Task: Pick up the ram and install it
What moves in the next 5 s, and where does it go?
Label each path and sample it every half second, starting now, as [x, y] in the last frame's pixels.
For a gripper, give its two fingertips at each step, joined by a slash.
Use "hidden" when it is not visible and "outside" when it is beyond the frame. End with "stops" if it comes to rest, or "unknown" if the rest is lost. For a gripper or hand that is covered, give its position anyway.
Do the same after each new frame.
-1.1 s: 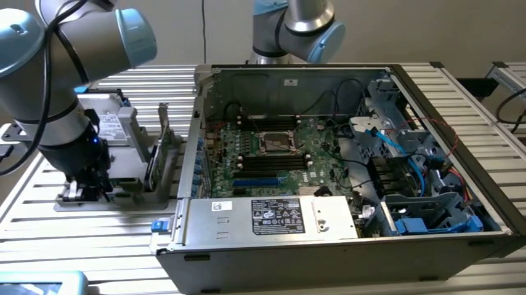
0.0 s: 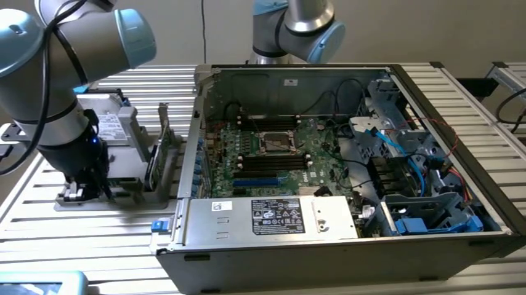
green RAM stick: [99, 197] [92, 190] [86, 183] [80, 176] [74, 169] [70, 160] [67, 151] [68, 140] [71, 128] [78, 118] [91, 111]
gripper: [104, 196]/[104, 197] [100, 190]/[99, 191] [95, 183]/[94, 184] [89, 175]/[89, 177] [83, 167]/[83, 169] [79, 159]/[78, 160] [79, 149]/[79, 151] [81, 139]/[80, 140] [85, 127]/[84, 129] [92, 115]/[91, 117] [105, 108]/[104, 110]

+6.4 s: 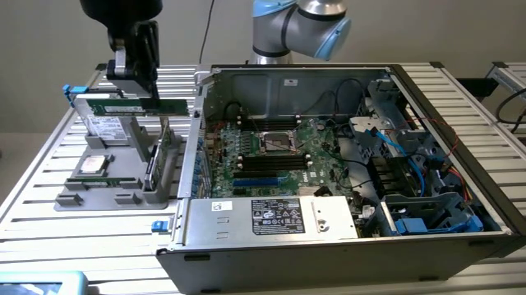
green RAM stick: [138, 107] [155, 107] [171, 106] [188, 105] [205, 104] [221, 104] [238, 103] [251, 101] [263, 99] [274, 96] [279, 92]
gripper: [151, 105]/[151, 107] [168, 105]/[168, 106] [185, 104]/[184, 106] [201, 104]/[201, 105] [218, 103]/[218, 105] [235, 103]/[235, 104] [251, 102]/[251, 104] [265, 100]/[265, 102] [277, 98]/[277, 99] [287, 95]/[287, 96] [292, 90]/[293, 92]

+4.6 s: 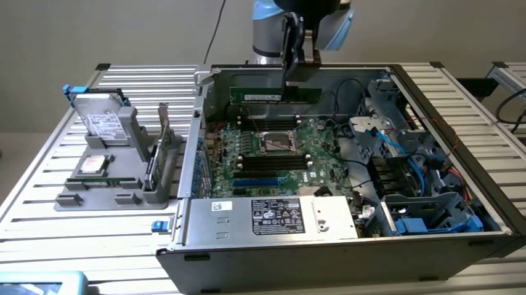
green RAM stick: [275, 95] [280, 92] [282, 88] [282, 84] [282, 83] [281, 85] [281, 87] [280, 90] [280, 92] [279, 95] [279, 98]
gripper: [288, 94]/[289, 95] [293, 90]/[293, 91] [295, 86]/[295, 87] [294, 82]/[294, 84] [293, 81]/[293, 82] [292, 83]/[292, 84] [291, 85]/[291, 87] [290, 88]/[291, 89] [290, 90]/[290, 91] [290, 93]/[290, 94] [289, 96]/[290, 97]

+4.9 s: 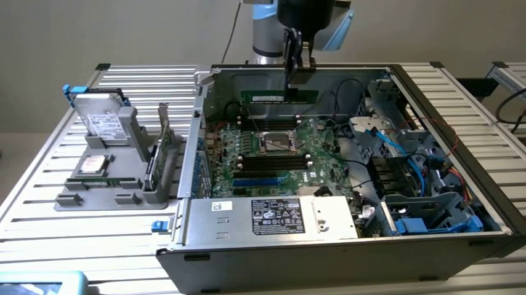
green RAM stick: [279, 97] [279, 101] [279, 105] [278, 108] [278, 111] [278, 115] [278, 117] [278, 119] [277, 122] [277, 125] [277, 128]
gripper: [289, 95]/[290, 96] [289, 100]/[289, 101] [289, 103]/[289, 105] [289, 108]/[289, 109] [288, 111]/[289, 112] [288, 114]/[288, 115] [288, 116]/[289, 118] [288, 117]/[289, 119] [288, 121]/[288, 122] [287, 125]/[288, 126] [287, 128]/[287, 129]

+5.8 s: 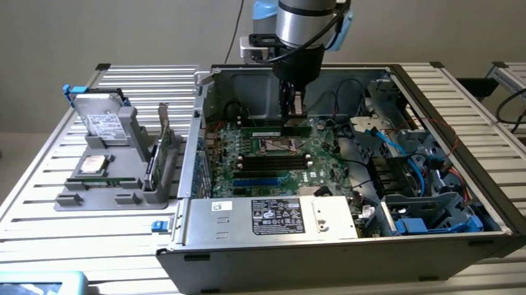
green RAM stick: [276, 133] [276, 134] [276, 136] [276, 138] [276, 140] [275, 142] [275, 143] stops
gripper: [285, 132]/[286, 133] [285, 133]/[285, 135] [285, 136]/[285, 137] [285, 137]/[285, 139] [285, 140]/[285, 141] [285, 141]/[285, 143] [284, 143]/[285, 144] stops

